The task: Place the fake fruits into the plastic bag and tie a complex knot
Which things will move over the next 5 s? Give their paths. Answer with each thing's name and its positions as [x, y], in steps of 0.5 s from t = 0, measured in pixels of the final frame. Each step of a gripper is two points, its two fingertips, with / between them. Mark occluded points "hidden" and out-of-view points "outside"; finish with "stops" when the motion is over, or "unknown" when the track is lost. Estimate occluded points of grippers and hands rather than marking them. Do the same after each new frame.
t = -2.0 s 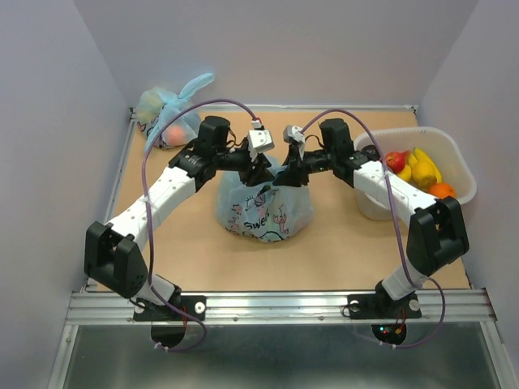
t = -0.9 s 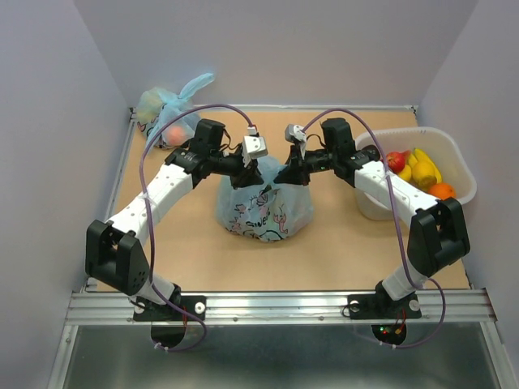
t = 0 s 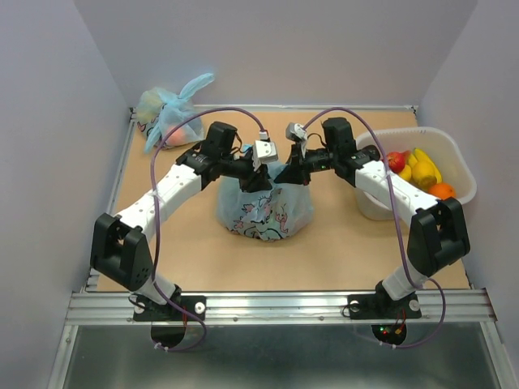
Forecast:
robot's left gripper: [270, 179]/[272, 187] [233, 128]/[242, 147] [237, 135]/[245, 150] [240, 134]/[251, 137] [243, 140]/[251, 137] [247, 137]/[254, 134] [251, 140]/[252, 139] [252, 138]/[252, 138] [275, 187]/[275, 187] [265, 196]/[265, 196] [270, 182]/[270, 182]

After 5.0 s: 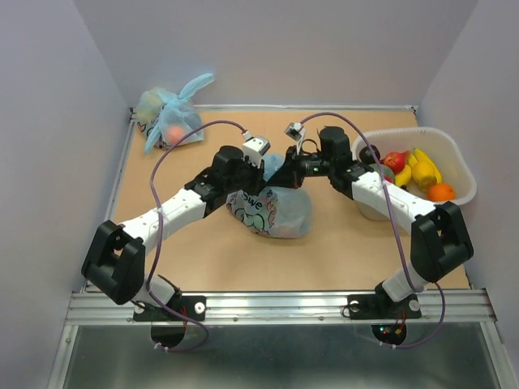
light blue printed plastic bag of fruit: [271, 201] [273, 203] [274, 203] [274, 203] [272, 204] [268, 205] [272, 207] [272, 207] [272, 210] stops
robot's left gripper: [270, 182]/[270, 182] [277, 187]/[277, 187] [279, 186]/[279, 186] [280, 187]/[280, 187] [284, 184]/[284, 184] [285, 185]/[285, 185] [285, 188]/[285, 188] [284, 190]/[284, 190] [282, 204]/[282, 204] [290, 192]/[290, 192] [291, 191]/[291, 191]
robot's right gripper: [266, 183]/[266, 183] [264, 188]/[270, 178] [296, 149]/[303, 146] [288, 167]/[292, 166] [273, 199]/[282, 197] [273, 192]/[279, 192] [292, 176]/[295, 175] [285, 196]/[287, 194] [280, 203]/[283, 200] [271, 200]/[278, 196] [261, 192]/[266, 189]

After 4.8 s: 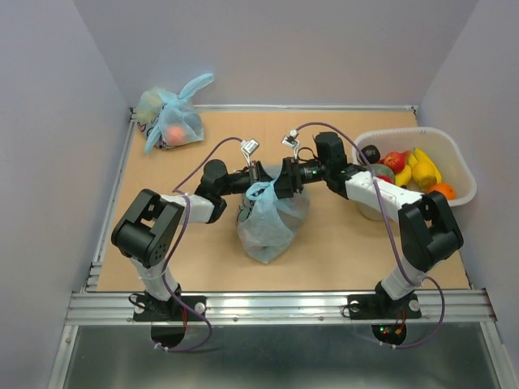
robot's left gripper: [290, 191]/[290, 191] [289, 186]/[289, 186] [292, 177]/[292, 177] [290, 189]/[290, 189] [290, 188]/[290, 188] [290, 188]/[290, 188] [290, 189]/[290, 189] [290, 190]/[290, 190] [293, 188]/[293, 188] [295, 191]/[295, 191] [298, 193]/[298, 193]
robot's right gripper: [263, 195]/[268, 192] [265, 195]/[272, 189] [262, 198]/[269, 193] [280, 191]/[287, 186] [286, 189]/[290, 188] [293, 183]/[296, 182] [292, 186]/[293, 185] [287, 188]/[289, 187] [279, 193]/[283, 190] [270, 189]/[275, 188] [283, 192]/[288, 188]

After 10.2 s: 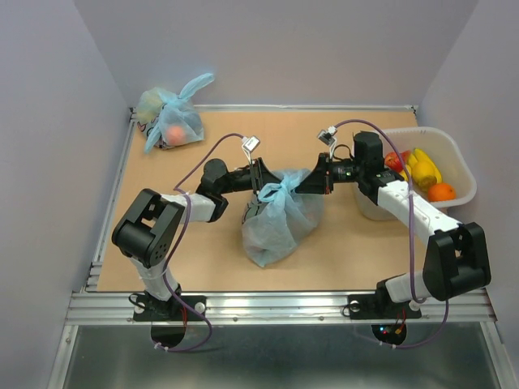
light blue printed plastic bag of fruit: [281, 216] [281, 216] [281, 216] [281, 216] [281, 216] [281, 216] [281, 216] [281, 216] [279, 213] [267, 206] [262, 203]
robot's left gripper: [292, 188]/[293, 188] [291, 191]/[292, 190] [291, 189]/[292, 188] [295, 188]/[295, 188] [295, 188]/[295, 187] [257, 170]/[262, 171] [252, 175]/[257, 189] [273, 191]/[276, 202] [252, 182]/[252, 182] [225, 184]/[225, 184] [208, 193]/[208, 193]
robot's right gripper: [294, 189]/[294, 189] [294, 189]/[294, 189] [294, 190]/[294, 190] [293, 192]/[295, 189] [294, 191]/[294, 191] [294, 192]/[294, 192] [294, 191]/[294, 191] [293, 190]/[293, 190] [298, 189]/[298, 189] [314, 186]/[314, 186] [325, 189]/[325, 189]

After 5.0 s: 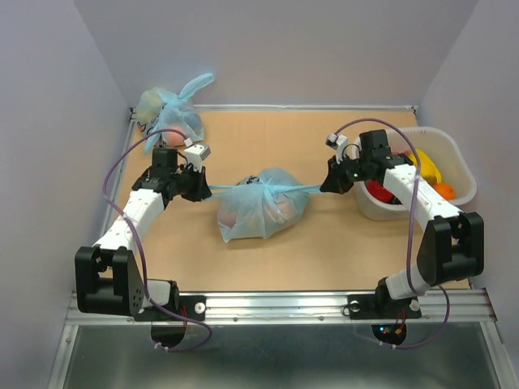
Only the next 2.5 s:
light blue printed plastic bag of fruit: [262, 203] [260, 203] [259, 203] [259, 193] [260, 195] [259, 198]
robot's left gripper: [208, 193]/[208, 193] [204, 194]/[204, 194] [203, 194]/[203, 194] [203, 180]/[203, 180] [205, 179]/[205, 179] [169, 173]/[192, 179]
robot's right gripper: [325, 189]/[325, 189] [326, 195]/[326, 195] [324, 188]/[324, 188] [329, 173]/[329, 173] [328, 177]/[328, 177] [334, 177]/[352, 167]

